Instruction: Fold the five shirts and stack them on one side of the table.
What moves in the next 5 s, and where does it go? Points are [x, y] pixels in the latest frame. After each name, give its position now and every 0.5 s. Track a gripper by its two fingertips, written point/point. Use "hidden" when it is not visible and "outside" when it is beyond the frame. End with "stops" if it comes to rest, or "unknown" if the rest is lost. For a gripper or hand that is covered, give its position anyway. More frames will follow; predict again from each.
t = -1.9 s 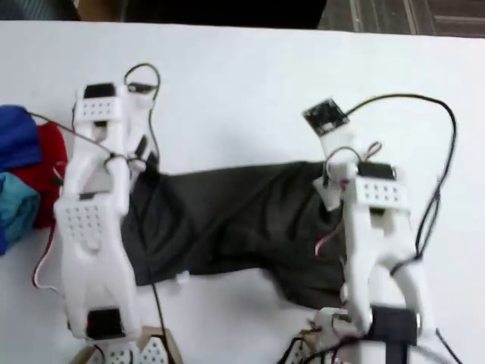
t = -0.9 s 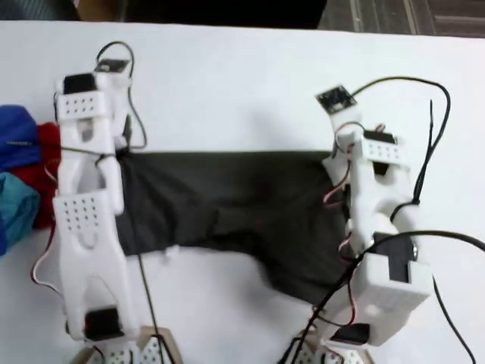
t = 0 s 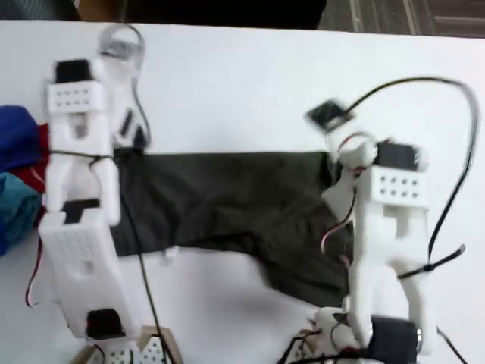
left gripper: [139, 152]/[117, 155] [162, 181]/[144, 183] [169, 182]/[155, 183] [170, 165]/[157, 167] [170, 160]/[156, 161] stops
right gripper: [338, 220]/[351, 209] [311, 274]/[325, 259] [310, 284]/[324, 268] [329, 275]/[341, 261] [336, 274]/[349, 261] [335, 275]/[346, 264] [334, 279]/[343, 270] [333, 286]/[342, 276] [340, 286]/[350, 277] [342, 239]/[353, 230] [337, 198]/[348, 192]

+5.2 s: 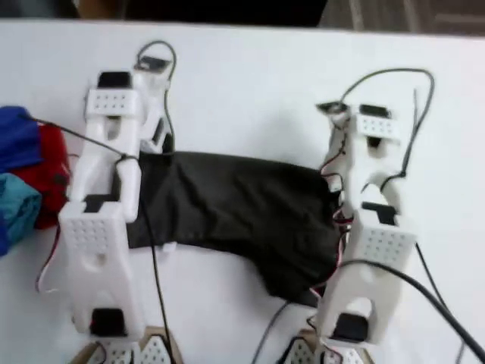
dark grey shirt: [242, 216] [242, 206] [242, 192] stops
left gripper: [170, 160]/[156, 161] [170, 160]/[156, 161] [170, 160]/[156, 161] [171, 157]/[156, 158] [174, 157]/[158, 158] [180, 160]/[164, 160] [182, 164]/[166, 164] [180, 166]/[164, 167] stops
right gripper: [336, 190]/[346, 186] [333, 154]/[342, 150] [318, 135]/[328, 130] [346, 136]/[360, 131] [358, 189]/[371, 184] [346, 229]/[359, 222] [343, 239]/[356, 232] [343, 239]/[356, 232] [343, 239]/[356, 231] [339, 241]/[353, 233] [335, 244]/[349, 235]

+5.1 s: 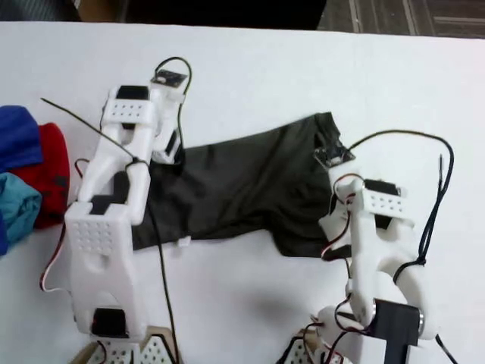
left gripper: [179, 168]/[163, 169] [179, 168]/[163, 169] [179, 168]/[163, 169] [179, 168]/[163, 169] [179, 168]/[163, 169] [179, 168]/[163, 169] [179, 168]/[163, 169] [178, 166]/[162, 167] [176, 180]/[161, 182] [168, 177]/[153, 178] [165, 173]/[151, 174]
right gripper: [334, 244]/[349, 235] [335, 242]/[348, 234] [337, 236]/[347, 230] [344, 244]/[354, 238] [352, 252]/[361, 246] [352, 258]/[361, 251] [351, 248]/[363, 241] [356, 203]/[369, 196] [342, 183]/[355, 177] [331, 184]/[344, 177] [328, 214]/[341, 206]

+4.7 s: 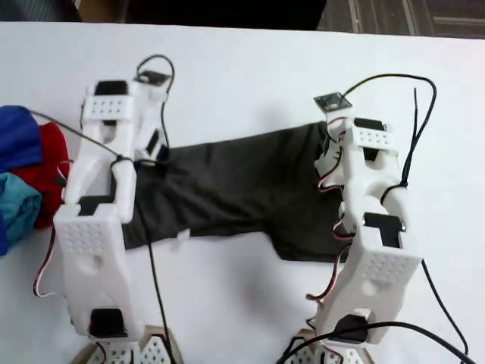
dark grey shirt: [242, 193] [242, 193] [242, 193] [242, 193] [242, 193] [242, 193] [242, 193] [240, 196] [234, 191] [228, 187] [225, 184]
left gripper: [163, 168]/[149, 168] [167, 177]/[153, 178] [170, 183]/[156, 184] [171, 184]/[157, 185] [171, 184]/[157, 185] [171, 184]/[157, 185] [170, 184]/[155, 185] [163, 184]/[149, 185] stops
right gripper: [329, 187]/[343, 180] [327, 233]/[340, 223] [318, 265]/[331, 251] [307, 274]/[320, 257] [307, 281]/[319, 262] [308, 282]/[320, 262] [311, 260]/[322, 247] [312, 247]/[320, 240] [307, 210]/[315, 203] [302, 173]/[310, 167] [303, 162]/[311, 155]

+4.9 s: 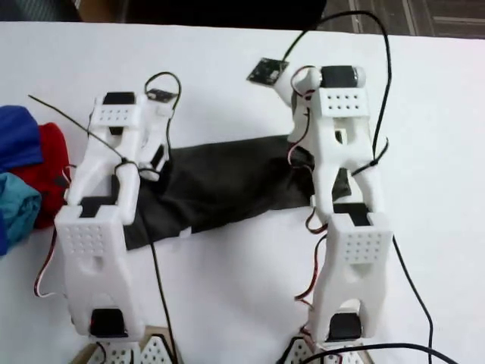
right gripper: [302, 149]/[309, 143] [306, 213]/[317, 202] [305, 178]/[317, 168] [301, 178]/[312, 168] [296, 178]/[307, 168] [285, 167]/[297, 158] [287, 164]/[299, 155] [283, 164]/[295, 155] [268, 160]/[281, 152] [264, 166]/[277, 157] [274, 167]/[286, 159]

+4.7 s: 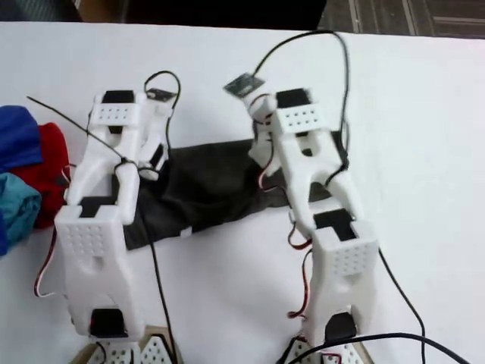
dark grey shirt: [225, 184] [225, 184] [225, 184] [225, 184] [225, 184] [225, 184] [225, 184] [225, 184] [221, 184] [212, 184] [219, 181]
left gripper: [163, 184]/[149, 185] [157, 180]/[142, 182] [152, 177]/[135, 179] [138, 185]/[119, 188] [125, 192]/[103, 196] [119, 197]/[96, 202] [124, 197]/[99, 201] [129, 205]/[105, 208] [124, 207]/[108, 209] [110, 197]/[102, 200] [136, 182]/[130, 183]
right gripper: [264, 171]/[277, 162] [280, 165]/[292, 157] [295, 160]/[307, 152] [313, 175]/[326, 167] [332, 191]/[344, 183] [345, 208]/[357, 201] [349, 228]/[360, 222] [350, 236]/[361, 230] [350, 236]/[361, 230] [350, 236]/[361, 230] [355, 234]/[365, 229]

